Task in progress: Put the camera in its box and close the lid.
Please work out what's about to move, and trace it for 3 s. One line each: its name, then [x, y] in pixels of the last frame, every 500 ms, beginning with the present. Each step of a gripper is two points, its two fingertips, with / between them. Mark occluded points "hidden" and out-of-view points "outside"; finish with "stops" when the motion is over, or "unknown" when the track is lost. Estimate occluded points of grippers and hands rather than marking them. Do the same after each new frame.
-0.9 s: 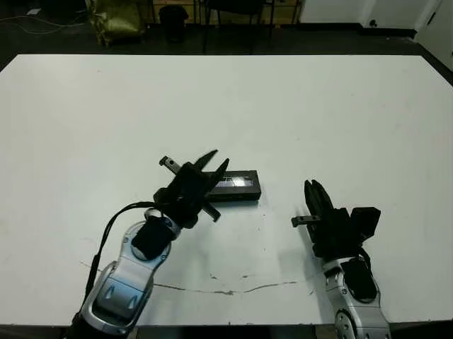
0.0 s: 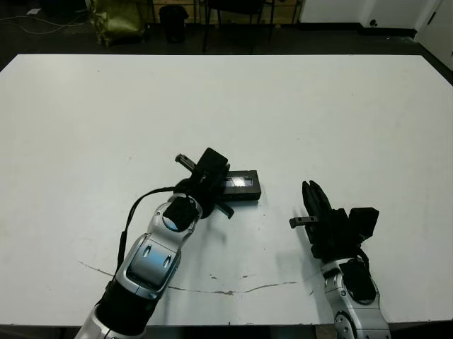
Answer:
left gripper: [222, 162]/[229, 165] [228, 170]/[233, 173] [231, 174]/[236, 176] [207, 166]/[212, 168] [152, 149]/[158, 150] [114, 149]/[121, 149] [105, 167]/[111, 167]
right gripper: [304, 182]/[311, 181] [304, 182]/[311, 181] [304, 183]/[310, 182] [308, 181]/[314, 181] [317, 174]/[324, 174] [322, 168]/[329, 167] [321, 163]/[329, 162]

